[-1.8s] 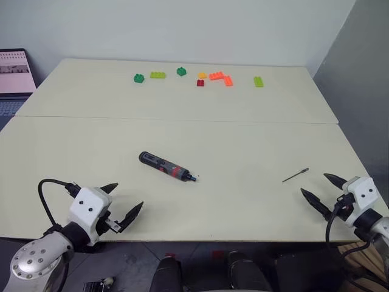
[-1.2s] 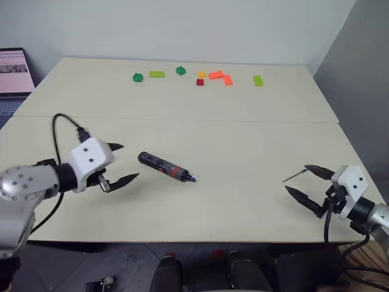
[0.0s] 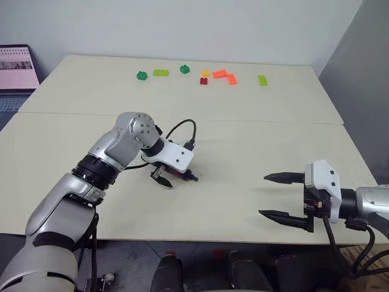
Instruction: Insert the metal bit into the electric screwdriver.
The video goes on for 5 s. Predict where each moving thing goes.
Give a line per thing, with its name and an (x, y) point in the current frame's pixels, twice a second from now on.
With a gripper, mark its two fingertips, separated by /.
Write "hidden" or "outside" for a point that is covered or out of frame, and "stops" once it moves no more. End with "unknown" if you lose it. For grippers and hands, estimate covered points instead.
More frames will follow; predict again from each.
black electric screwdriver: (167, 167) (167, 167) (169, 166) (171, 165) (169, 166) (183, 153) (207, 131) (202, 129) (195, 133) (194, 134) (212, 133)
left gripper: (182, 163)/(173, 187) (187, 164)/(179, 186) (187, 165)/(181, 184) (189, 169)/(185, 182) (188, 170)/(184, 182) (198, 148)/(199, 159) (215, 112)/(225, 120) (205, 107)/(216, 114) (195, 112)/(207, 118) (192, 113)/(204, 119) (212, 111)/(225, 119)
right gripper: (264, 178)/(258, 211) (261, 178)/(256, 212) (262, 177)/(256, 210) (262, 176)/(257, 210) (260, 174)/(255, 208) (262, 158)/(254, 191) (267, 132)/(255, 162) (270, 125)/(257, 154) (270, 124)/(257, 154) (270, 127)/(259, 158) (290, 149)/(293, 178)

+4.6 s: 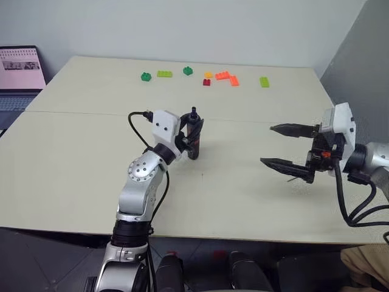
black electric screwdriver: (193, 134) (216, 133) (217, 139) (215, 137) (212, 134) (205, 131) (198, 132) (192, 132) (188, 132) stops
thin metal bit: (299, 175) (299, 175) (299, 173) (293, 165) (287, 157) (271, 133) (239, 96) (206, 70) (187, 74) (187, 75) (183, 79)
left gripper: (191, 113)/(204, 119) (217, 111)/(230, 119) (218, 117)/(230, 125) (216, 115)/(227, 122) (213, 113)/(225, 120) (204, 110)/(217, 116) (196, 111)/(209, 116) (189, 111)/(202, 116) (184, 111)/(197, 114) stops
right gripper: (270, 128)/(260, 159) (295, 154)/(301, 182) (292, 161)/(306, 184) (289, 157)/(298, 172) (286, 153)/(289, 160) (271, 133)/(270, 135) (239, 103)/(238, 105) (205, 81)/(204, 84) (187, 86)/(186, 89) (188, 85)/(187, 88) (184, 89)/(183, 92)

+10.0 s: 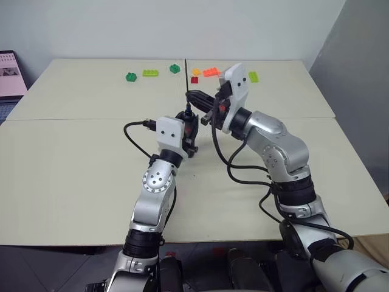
thin metal bit: (187, 83) (187, 84) (187, 84) (189, 86) (190, 83) (192, 82) (194, 77) (191, 78) (191, 78) (191, 78) (191, 81)
right gripper: (187, 92)/(185, 95) (187, 92)/(185, 96) (188, 92)/(186, 95) (189, 93)/(187, 96) (189, 92)/(187, 95) (191, 91)/(189, 94) (193, 87)/(191, 89) (190, 89)/(188, 91) stops

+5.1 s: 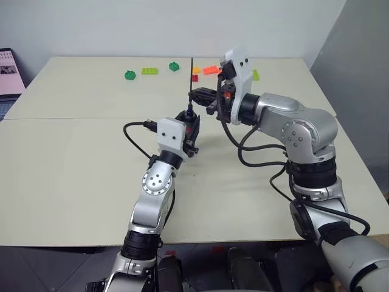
black electric screwdriver: (190, 132) (190, 132) (189, 133) (189, 133) (189, 133) (189, 133) (189, 133) (189, 133) (190, 131) (191, 129) (197, 125)
thin metal bit: (191, 82) (189, 84) (185, 85) (188, 87) (193, 87) (193, 87) (194, 83) (191, 85) (194, 87) (198, 85) (219, 89)
left gripper: (186, 111)/(200, 115) (186, 111)/(199, 115) (185, 112)/(199, 116) (185, 112)/(199, 116) (185, 112)/(199, 116) (185, 112)/(199, 116) (185, 112)/(199, 116) (185, 112)/(199, 116) (188, 111)/(201, 115) (190, 109)/(203, 114) (202, 106)/(212, 115)
right gripper: (190, 91)/(188, 94) (189, 93)/(187, 96) (187, 94)/(185, 97) (189, 96)/(184, 104) (193, 86)/(182, 98) (186, 84)/(181, 89) (185, 84)/(184, 87) (184, 86)/(182, 89) (200, 89)/(194, 95) (221, 88)/(210, 99) (254, 102)/(241, 120)

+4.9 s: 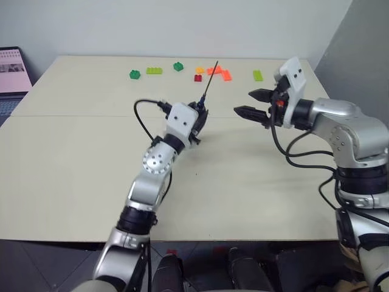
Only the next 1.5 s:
black electric screwdriver: (194, 123) (205, 132) (209, 142) (207, 141)
thin metal bit: (210, 80) (247, 122) (250, 147) (249, 150)
left gripper: (196, 102)/(208, 110) (220, 123)/(224, 133) (222, 133)/(223, 147) (213, 113)/(215, 136)
right gripper: (248, 93)/(233, 109) (277, 129)/(266, 155) (293, 131)/(280, 159) (295, 132)/(281, 160)

